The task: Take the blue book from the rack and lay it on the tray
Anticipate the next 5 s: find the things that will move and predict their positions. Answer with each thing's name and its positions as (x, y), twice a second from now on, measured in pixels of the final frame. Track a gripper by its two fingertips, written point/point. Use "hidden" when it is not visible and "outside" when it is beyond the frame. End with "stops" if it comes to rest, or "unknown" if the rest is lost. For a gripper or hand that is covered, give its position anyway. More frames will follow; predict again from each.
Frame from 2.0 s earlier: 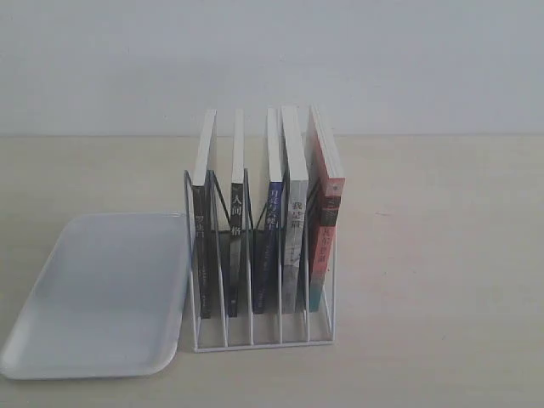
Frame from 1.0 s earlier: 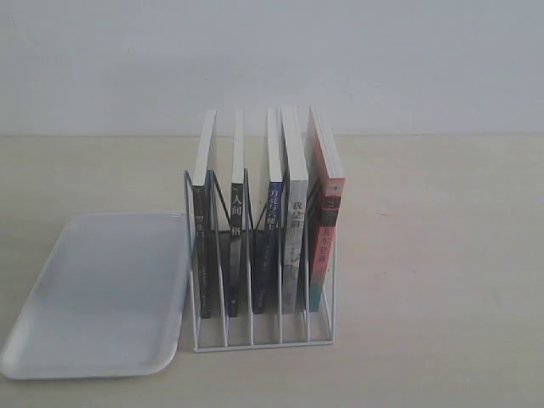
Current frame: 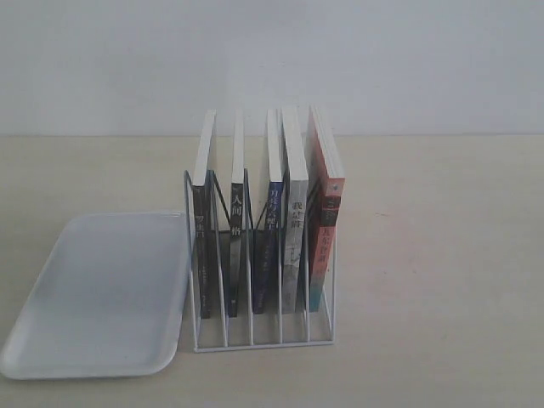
red and teal book: (324, 202) (324, 202) (324, 202) (324, 202) (324, 202) (324, 202) (324, 202) (324, 202) (326, 201) (324, 156) (326, 158)
robot's right gripper: outside (420, 67)/(421, 67) (368, 130)/(369, 130) (279, 164)/(333, 161) (333, 166)/(383, 166) (316, 174)/(363, 174) (317, 180)/(364, 179) (324, 185)/(356, 184) (326, 180)/(344, 179) (329, 120)/(347, 119) (332, 128)/(351, 127)

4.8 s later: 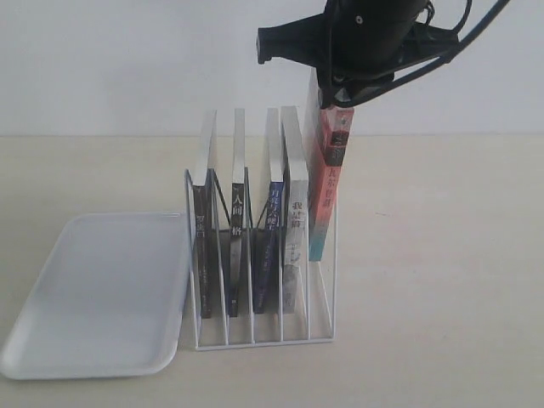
red and teal book: (326, 153) (326, 165) (327, 176) (325, 193) (327, 216) (329, 226) stops
robot's right gripper: (330, 121)/(349, 121) (322, 140)/(342, 139) (326, 141)/(345, 139) (321, 165)/(340, 163) (304, 174)/(348, 168) (307, 117)/(358, 115) (181, 132)/(235, 142) (162, 129)/(215, 135) (160, 147)/(204, 150) (175, 160)/(217, 160) (188, 171)/(227, 168)

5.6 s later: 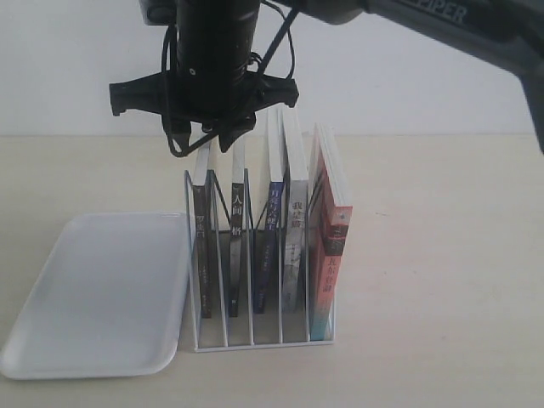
thin dark brown book: (206, 211) (210, 211) (208, 190) (203, 182) (199, 189) (200, 208) (204, 216) (203, 230) stops
robot's right gripper: (191, 170)/(230, 167) (204, 172)/(215, 171) (209, 128)/(221, 128) (207, 129)/(220, 130) (199, 135)/(211, 136) (202, 156)/(215, 157) (205, 164)/(217, 165) (185, 144)/(236, 149) (230, 51)/(287, 55) (295, 114)/(346, 113) (285, 146)/(314, 146)

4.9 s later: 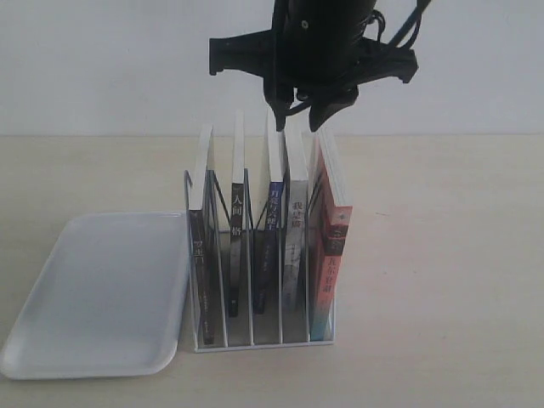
blue book: (269, 211) (269, 211) (269, 211) (269, 211) (268, 211) (270, 201) (275, 165) (277, 99) (221, 27) (132, 43) (83, 125)
robot's right gripper: (285, 144)/(318, 144) (267, 158)/(294, 160) (258, 179)/(285, 181) (259, 187)/(286, 188) (258, 197)/(284, 197) (270, 197)/(282, 197) (279, 149)/(292, 150) (307, 63)/(321, 65) outside outside (93, 75)/(111, 73)

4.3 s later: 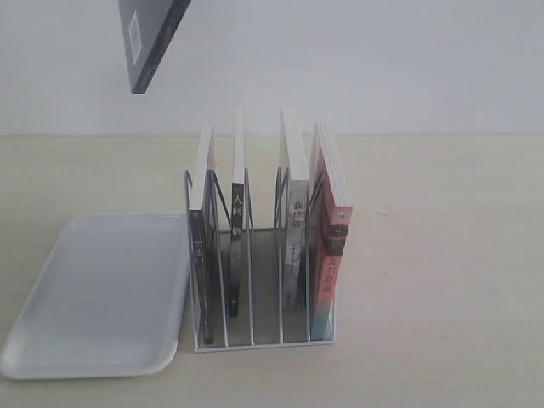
blue book: (155, 4) (106, 87) (68, 161) (75, 204) (83, 193) (80, 199) (84, 211) (86, 214) (85, 214) (88, 213) (92, 212)
robot's right gripper: outside (107, 18)/(127, 18) (71, 131)/(88, 126) (57, 199)/(67, 187) (91, 196)/(93, 183) (87, 211)/(87, 199) (96, 221)/(97, 209) (98, 237)/(99, 225) (97, 234)/(98, 222) (92, 216)/(93, 204) (98, 237)/(100, 226)

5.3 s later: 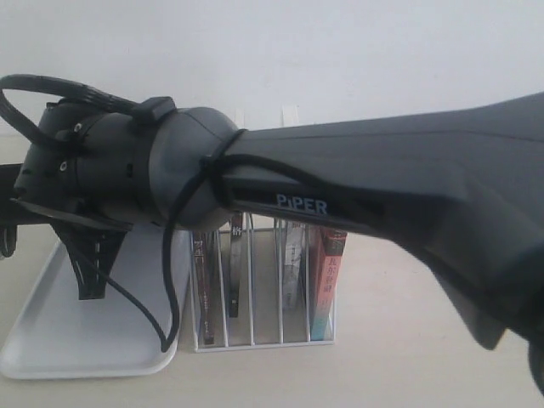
blue book: (95, 211) (93, 221) (90, 238) (88, 255) (103, 293) stops
robot's right gripper: (104, 239)/(105, 228) (108, 248)/(109, 236) (120, 271)/(126, 243) (131, 300)/(142, 244) (104, 287)/(117, 226) (119, 171)/(119, 170) outside outside (530, 35)/(530, 34) (499, 57)/(500, 57) outside

